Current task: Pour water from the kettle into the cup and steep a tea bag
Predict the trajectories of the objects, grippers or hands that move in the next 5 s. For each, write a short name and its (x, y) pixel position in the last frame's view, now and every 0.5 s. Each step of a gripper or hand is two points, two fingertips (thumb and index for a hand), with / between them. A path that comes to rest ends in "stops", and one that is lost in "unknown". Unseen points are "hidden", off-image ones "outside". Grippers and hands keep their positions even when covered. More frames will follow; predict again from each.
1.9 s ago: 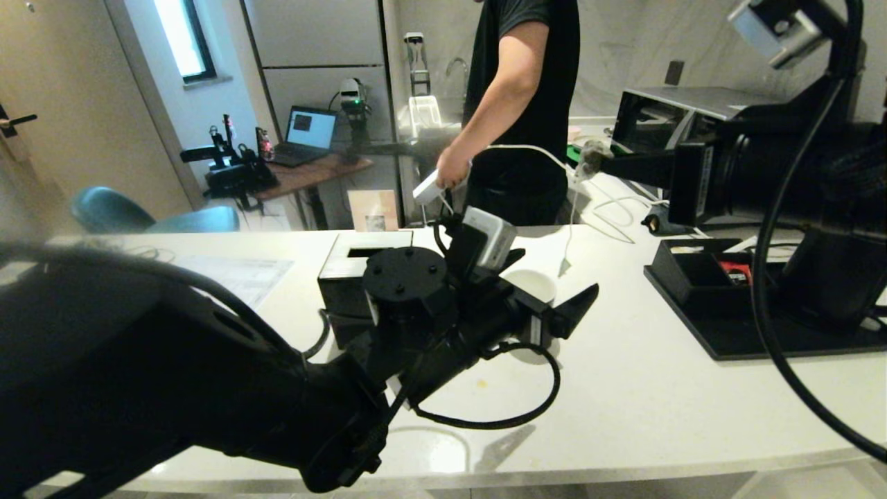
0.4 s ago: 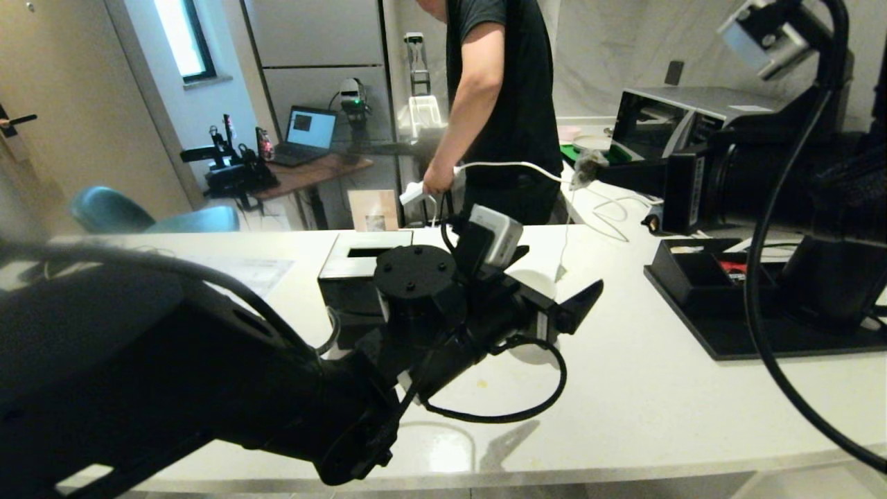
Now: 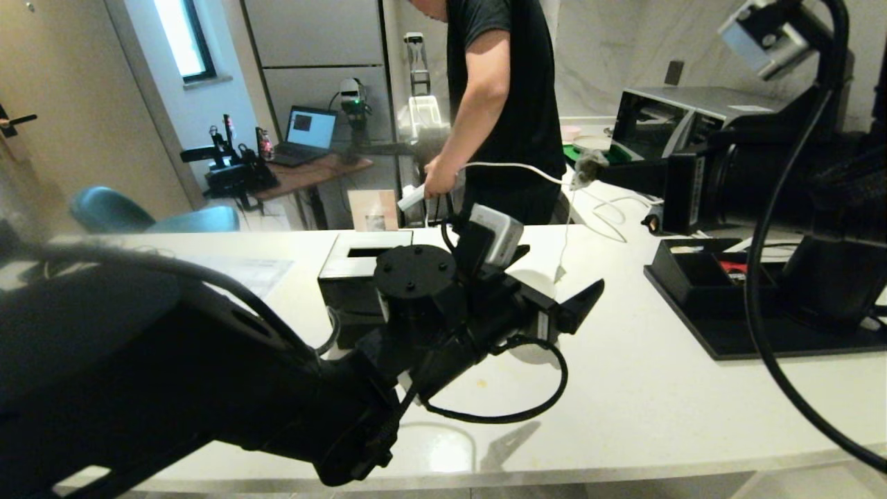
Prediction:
pyramid tea bag: (583, 171) (583, 171) (583, 171) (583, 171) (583, 172) (583, 173) (583, 174) (585, 178) (598, 182) (611, 201) (614, 219)
white power strip: (424, 191) (431, 196) (437, 197) (444, 203) (450, 208) (453, 208) (451, 206) (445, 202) (438, 203) (431, 206) (421, 203)
white power strip with looped cord: hidden hidden (6, 173) (30, 155) (73, 143) (60, 182) (62, 190) stops
hand of person in black on the right: (424, 183)/(427, 197) (434, 187)/(437, 201) (441, 190)/(442, 204) (450, 198)/(451, 210) (456, 201)/(456, 213) (463, 201)/(462, 213) (463, 198)/(463, 209) (454, 194)/(453, 206) (447, 195)/(448, 206) (435, 197)/(438, 210) (423, 193)/(427, 207)
hand of person in black on the left: (431, 166)/(425, 173) (443, 168)/(437, 176) (449, 172)/(443, 182) (456, 180)/(451, 189) (459, 183)/(453, 191) (456, 184)/(450, 193) (455, 184)/(450, 193) (450, 181)/(443, 190) (444, 181)/(437, 189) (435, 185)/(429, 194) (423, 185)/(417, 194)
hand of person in white on the left: outside outside (25, 155)/(31, 165) (47, 146)/(58, 153) (83, 137)/(98, 144) (77, 174)/(86, 180) stops
robot's left gripper: (525, 249)/(601, 279) (533, 253)/(612, 284) (539, 254)/(607, 282) (568, 266)/(572, 267) (569, 267)/(570, 268) (568, 267)/(570, 267) (566, 262)/(568, 263) stops
robot's right gripper: (591, 164)/(593, 163) (592, 163)/(594, 162) (591, 163)/(593, 163) (590, 164)/(592, 164) (590, 166)/(592, 165) (590, 168)/(592, 167) (589, 168)/(592, 167) (589, 172)/(592, 172) (605, 174)/(607, 174) (618, 195)/(620, 195) (618, 211)/(620, 211)

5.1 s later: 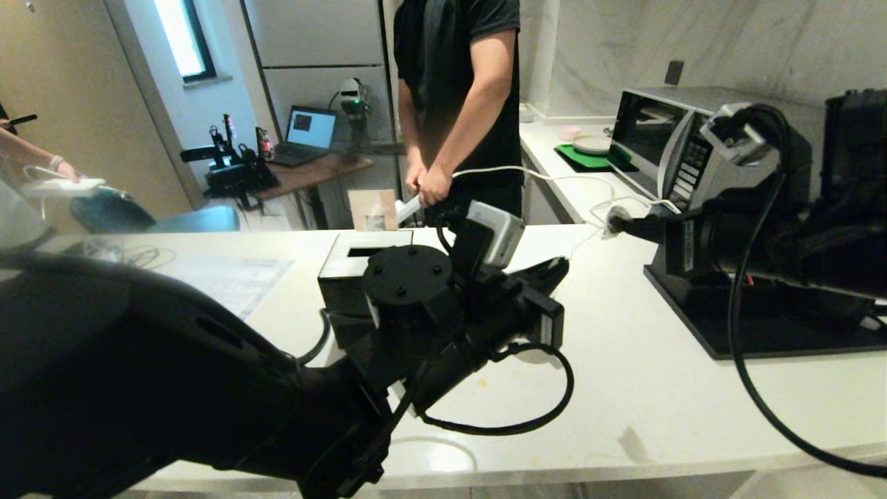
pyramid tea bag: (614, 223) (618, 252) (620, 257) (613, 274) (567, 335) (529, 339) (581, 328) (603, 328) (544, 340) (535, 336) (593, 341)
white power strip: (419, 201) (417, 197) (416, 194) (415, 192) (418, 195) (421, 198) (420, 194) (406, 187) (388, 183) (387, 166) (393, 140)
white power strip with looped cord: (68, 187) (71, 187) (89, 171) (106, 157) (109, 161) (92, 172) (75, 188) (71, 195) stops
hand of person in black on the right: (420, 191)/(424, 205) (417, 187)/(421, 201) (415, 184)/(419, 198) (414, 182)/(418, 196) (419, 186)/(423, 200) (425, 189)/(428, 201) (420, 187)/(424, 200) (410, 183)/(413, 195) (401, 178)/(401, 190) (402, 161)/(401, 174) (415, 133)/(413, 149)
hand of person in black on the left: (419, 184)/(413, 194) (415, 182)/(409, 191) (412, 179)/(407, 189) (411, 177)/(405, 187) (416, 178)/(410, 188) (421, 182)/(415, 191) (418, 180)/(411, 188) (411, 173)/(404, 180) (406, 166)/(398, 171) (403, 168)/(394, 173) (401, 154)/(392, 157)
hand of person in white on the left: (76, 180)/(87, 183) (78, 182)/(90, 183) (90, 167)/(104, 161) (100, 157)/(116, 144) (102, 162)/(118, 149) (93, 170)/(109, 161) (77, 182)/(94, 177) (70, 189)/(87, 183) stops
robot's right gripper: (618, 218)/(621, 218) (621, 249)/(624, 248) (623, 258)/(625, 258) (625, 260)/(627, 260) (616, 270)/(643, 259) (611, 278)/(661, 258) (630, 269)/(697, 251) (659, 239)/(740, 233) (720, 219)/(738, 219) (759, 213)/(761, 213) (823, 224)/(825, 224)

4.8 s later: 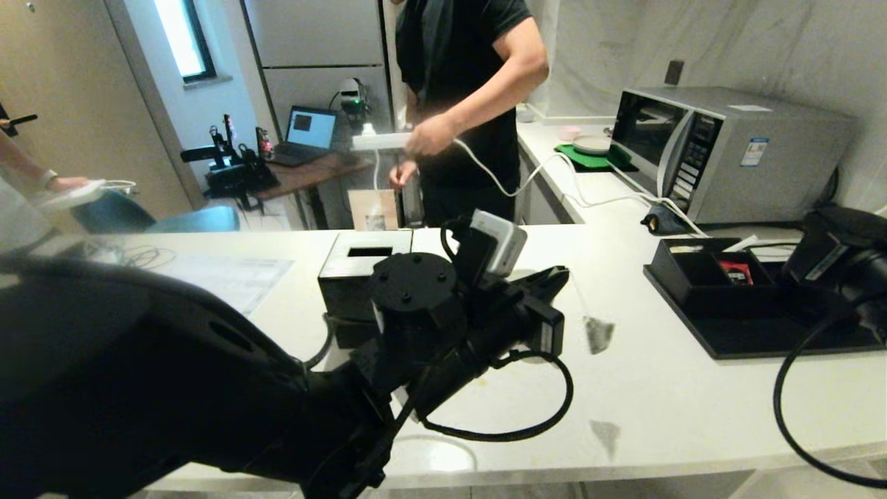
pyramid tea bag: (599, 334) (580, 349) (510, 345) (519, 347) (608, 331) (596, 338) (554, 336) (524, 339) (526, 339) (517, 342) (597, 316)
white power strip: (389, 141) (399, 138) (410, 151) (415, 157) (417, 159) (420, 173) (417, 191) (411, 198) (409, 202) (410, 210) hidden
hand of person in black on the right: (409, 137)/(407, 151) (423, 128)/(421, 146) (432, 136)/(430, 158) (438, 142)/(434, 164) (441, 144)/(436, 166) (436, 159)/(438, 175) (420, 179)/(425, 193) (409, 189)/(414, 204) (406, 194)/(411, 209) (406, 201)/(411, 215) (410, 233)/(417, 244)
hand of person in black on the left: (403, 179)/(394, 186) (395, 121)/(387, 118) (358, 108)/(351, 118) (369, 93)/(361, 103) (377, 120)/(371, 132) (385, 166)/(377, 174) (405, 197)/(399, 205) (414, 208)/(408, 217) (408, 206)/(402, 216) (395, 198)/(388, 208) (413, 218)/(407, 228)
robot's left gripper: (561, 269)/(563, 270) (563, 274)/(564, 275) (564, 273)/(566, 274) (564, 273)/(566, 274) (565, 279)/(567, 280) (558, 281)/(560, 282) (557, 287)/(559, 288) (557, 288)/(559, 289) (557, 287)/(559, 288) (559, 285)/(561, 286) (553, 267)/(554, 268)
robot's right gripper: (799, 213)/(801, 214) (819, 256)/(821, 256) (826, 295)/(828, 295) (839, 316)/(841, 317) (836, 359)/(838, 359) (815, 413)/(817, 413) outside outside outside stops

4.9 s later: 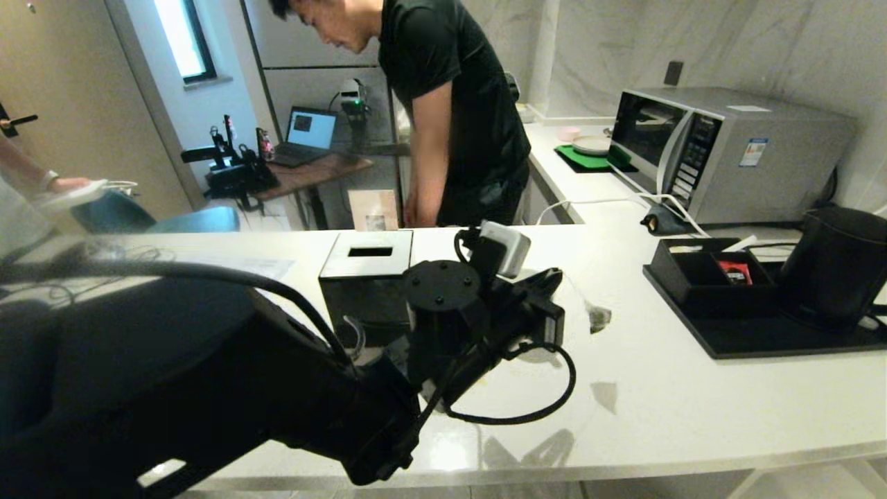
pyramid tea bag: (597, 317) (592, 304) (552, 300) (545, 284) (524, 276) (563, 252) (538, 241) (478, 246) (511, 256) (556, 259) (509, 281)
robot's left gripper: (554, 271)/(555, 271) (550, 251)/(552, 252) (544, 239)/(546, 240) (535, 218)/(536, 218) (529, 212)/(531, 212) (513, 199)/(515, 199) (511, 169)/(513, 170) (512, 170)/(514, 170) (514, 182)/(515, 183) (517, 196)/(518, 197) (521, 210)/(522, 210)

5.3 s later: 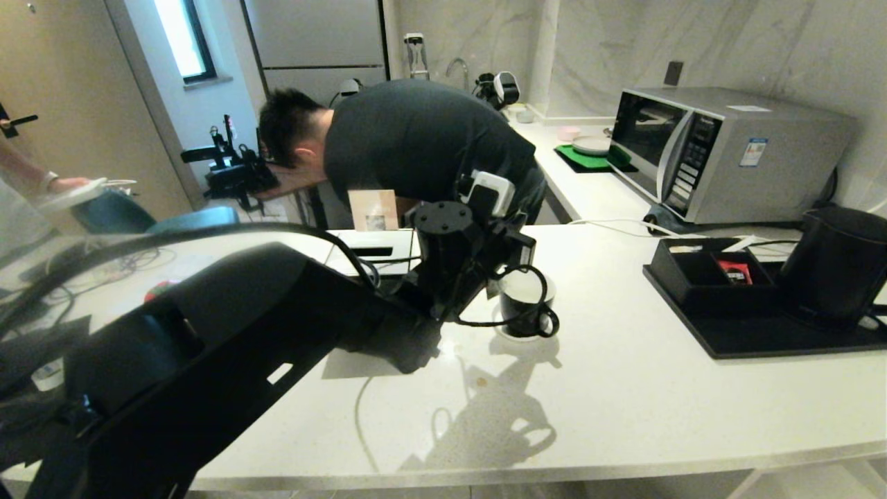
pyramid tea bag: (496, 286) (527, 267) (537, 266) (545, 266) (517, 279) (521, 290) (530, 300) (527, 304) (529, 289) (531, 269) (528, 269)
white power strip with looped cord: (71, 195) (71, 195) (71, 195) (71, 195) (71, 195) (71, 195) (71, 195) (73, 196) (63, 182) (38, 152) (18, 126)
hand of person in white on the left: (72, 189)/(90, 182) (72, 189)/(90, 182) (72, 189)/(90, 182) (72, 189)/(90, 182) (72, 189)/(90, 182) (72, 189)/(90, 182) (72, 189)/(90, 182) (74, 189)/(93, 183) (65, 172)/(73, 177) (41, 150)/(35, 164) (18, 133)/(27, 149)
robot's left gripper: (520, 210)/(521, 211) (524, 193)/(526, 193) (532, 177)/(534, 177) (537, 188)/(539, 189) (536, 202)/(537, 202) (534, 214)/(535, 215) (532, 229)/(533, 230) (532, 241)/(533, 242) (533, 219)/(534, 219) (534, 186)/(536, 186) (532, 189)/(533, 190)

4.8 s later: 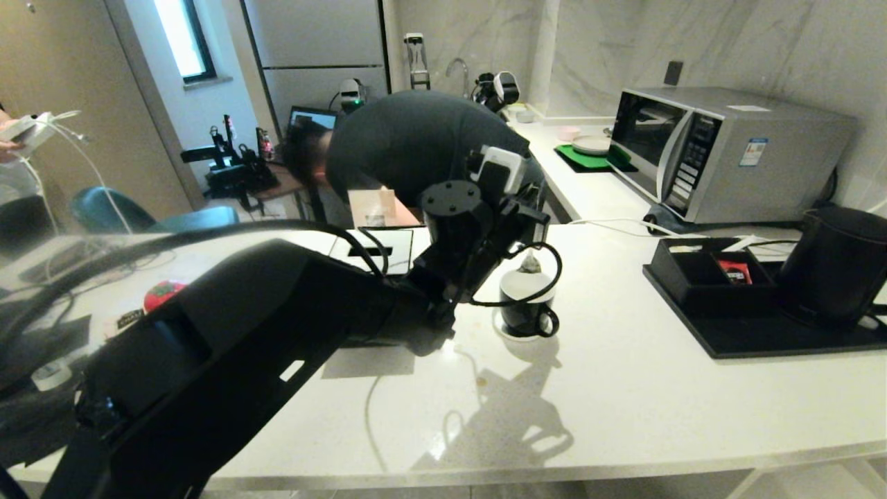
pyramid tea bag: (529, 263) (526, 279) (529, 298) (527, 307) (524, 305) (521, 279) (515, 261) (515, 266) (520, 286) (522, 301) (524, 308)
white power strip with looped cord: (19, 130) (17, 121) (33, 135) (64, 131) (80, 129) (84, 128) (82, 126) (81, 124) (82, 125) (78, 125) (75, 126)
hand of person in white on the left: (24, 146)/(19, 158) (11, 118)/(36, 138) (26, 134)/(48, 155) (65, 129)/(71, 150) (80, 125)/(83, 146) (87, 125)/(94, 147) (83, 123)/(88, 145) (80, 121)/(80, 143) (82, 123)/(82, 145) (78, 124)/(77, 146) (73, 125)/(71, 147)
hand of person in white on the right: (19, 128)/(28, 137) (49, 131)/(57, 143) (66, 116)/(62, 123) (239, 137)/(248, 142) (226, 144)/(237, 151) (224, 144)/(236, 150) (210, 144)/(220, 151) (206, 145)/(215, 152) (210, 141)/(219, 148) (220, 141)/(231, 147) (233, 148)/(244, 152)
robot's left gripper: (533, 184)/(534, 185) (532, 201)/(533, 202) (529, 229)/(530, 229) (527, 243)/(529, 243) (521, 240)/(523, 240) (521, 205)/(522, 205) (517, 182)/(519, 182) (515, 190)/(517, 190) (515, 210)/(516, 211) (513, 237)/(514, 237) (514, 244)/(515, 244)

